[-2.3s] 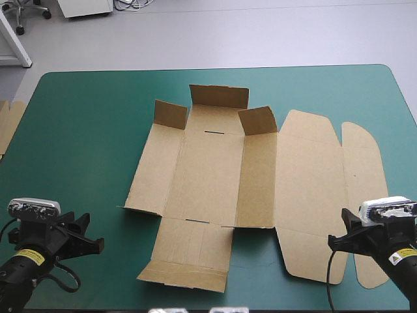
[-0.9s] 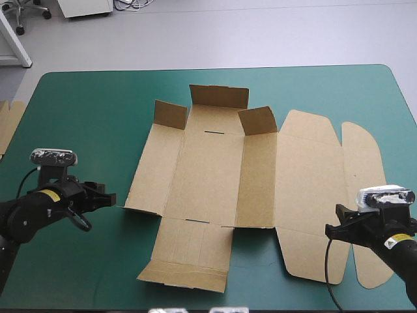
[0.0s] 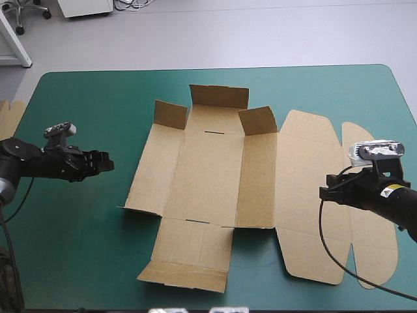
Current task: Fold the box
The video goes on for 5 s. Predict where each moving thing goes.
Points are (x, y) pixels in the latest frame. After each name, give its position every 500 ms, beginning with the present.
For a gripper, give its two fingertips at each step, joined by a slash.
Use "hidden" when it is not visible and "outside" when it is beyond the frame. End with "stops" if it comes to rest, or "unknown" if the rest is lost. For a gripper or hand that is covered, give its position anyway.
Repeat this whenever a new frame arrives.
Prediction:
brown cardboard box: (258, 193) (258, 193) (258, 193) (258, 193) (258, 193) (248, 195) (226, 197) (202, 193) (185, 211) (194, 213) (197, 220)
left gripper: (112, 164)/(111, 168) (131, 170)/(126, 177) (150, 173)/(143, 181) (156, 172)/(152, 176) (156, 171)/(154, 174) (150, 166)/(148, 168) (137, 150)/(135, 153) (128, 133)/(126, 135) (141, 141)/(139, 141) (163, 143)/(162, 140) (169, 172)/(168, 168)
right gripper: (327, 179)/(330, 175) (326, 182)/(329, 178) (326, 183)/(329, 179) (326, 183)/(329, 179) (326, 184)/(329, 180) (326, 184)/(329, 180) (326, 185)/(329, 181) (325, 187)/(328, 183) (326, 187)/(329, 183) (331, 179)/(334, 174) (336, 148)/(338, 133)

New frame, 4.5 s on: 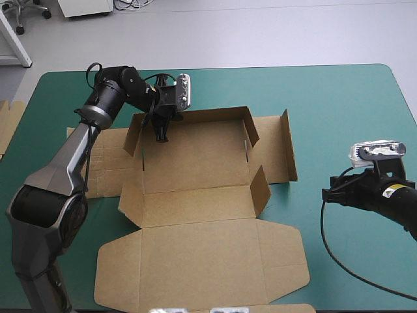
brown cardboard box: (194, 213) (197, 219) (200, 226) (199, 223) (200, 220) (200, 218) (199, 215) stops
left gripper: (162, 141)/(162, 138) (169, 170)/(167, 166) (175, 198)/(173, 194) (180, 189)/(178, 185) (182, 169)/(182, 165) (181, 162)/(181, 158) (180, 158)/(180, 154) (179, 153)/(179, 149) stops
right gripper: (330, 181)/(334, 177) (335, 150)/(338, 136) (340, 120)/(341, 96) (316, 117)/(323, 96) (299, 113)/(306, 96) (293, 111)/(300, 95) (290, 108)/(296, 92) (285, 102)/(291, 87) (281, 110)/(287, 97) (278, 116)/(283, 104) (277, 128)/(281, 117)

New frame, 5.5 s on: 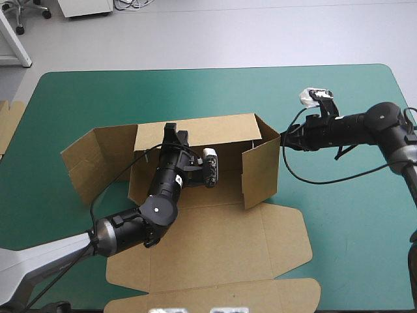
brown cardboard box: (196, 212) (196, 212) (196, 212) (197, 209) (198, 207) (199, 204) (203, 203) (206, 202) (208, 202) stops
left gripper: (180, 153)/(180, 149) (180, 153)/(180, 149) (179, 153)/(179, 149) (179, 151)/(179, 147) (180, 149)/(180, 145) (180, 147)/(180, 143) (181, 146)/(181, 142) (183, 146)/(183, 142) (183, 146)/(183, 142) (183, 146)/(183, 141) (184, 146)/(186, 134)
right gripper: (277, 142)/(280, 134) (271, 152)/(278, 142) (266, 162)/(276, 150) (261, 159)/(272, 147) (256, 156)/(267, 144) (251, 154)/(263, 141) (249, 148)/(262, 135) (247, 143)/(261, 130) (245, 140)/(260, 129) (245, 138)/(259, 129) (248, 135)/(258, 129)

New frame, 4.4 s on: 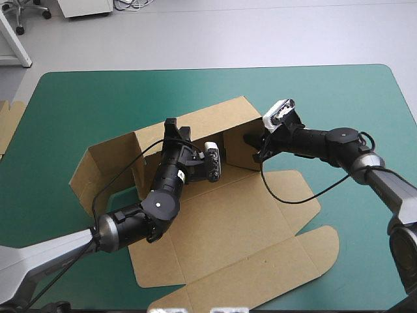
brown cardboard box: (208, 202) (210, 204) (211, 206) (212, 207) (215, 206) (216, 206) (215, 207) (214, 206) (209, 203) (219, 201) (231, 201)
left gripper: (182, 146)/(182, 142) (184, 146)/(185, 135) (185, 146)/(188, 128) (186, 148)/(190, 122) (200, 153)/(207, 127) (159, 114)/(159, 94) (95, 69)/(89, 56) (9, 127)/(21, 102) (5, 152)/(17, 133) (27, 163)/(38, 153) (36, 166)/(45, 156)
right gripper: (244, 138)/(259, 129) (247, 136)/(258, 129) (251, 133)/(258, 129) (253, 131)/(257, 129) (253, 131)/(257, 129) (253, 131)/(257, 129) (253, 131)/(257, 129) (255, 131)/(259, 129) (259, 131)/(263, 129) (267, 126)/(270, 124) (276, 123)/(279, 121)

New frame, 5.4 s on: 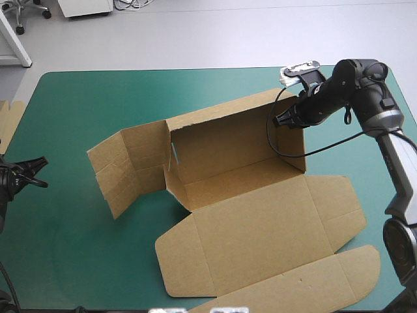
brown cardboard box: (238, 206) (240, 213) (239, 208) (238, 206) (238, 205) (238, 205) (238, 195) (238, 197) (246, 210) stops
right gripper: (280, 127)/(283, 125) (277, 130)/(281, 128) (273, 127)/(279, 126) (274, 132)/(288, 131) (282, 140)/(296, 142) (275, 150)/(291, 153) (280, 142)/(287, 143) (286, 142)/(290, 142) (287, 152)/(295, 151) (281, 147)/(299, 145) (280, 137)/(297, 136)

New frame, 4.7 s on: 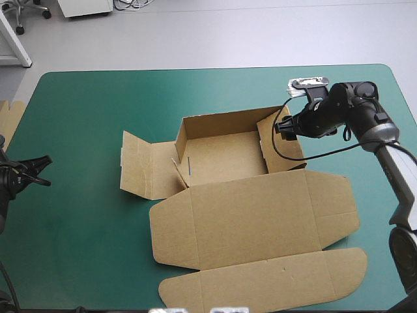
brown cardboard box: (246, 208) (246, 208) (247, 206) (248, 205) (250, 194) (253, 176) (255, 170) (257, 168) (260, 167) (266, 166) (264, 161)
left gripper: (41, 167)/(50, 158) (42, 167)/(51, 158) (42, 167)/(51, 158) (42, 167)/(51, 158) (53, 161)/(60, 156) (72, 151)/(75, 153) (103, 136)/(105, 139) (138, 118)/(139, 122) (162, 106)/(162, 110) (176, 99)/(176, 104) (185, 98)/(186, 104)
right gripper: (282, 136)/(296, 137) (278, 137)/(297, 136) (280, 134)/(294, 134) (283, 132)/(291, 131) (294, 121)/(299, 121) (310, 104)/(315, 104) (314, 100)/(319, 100) (314, 99)/(318, 99) (314, 98)/(318, 98) (315, 96)/(319, 96) (314, 91)/(319, 91)

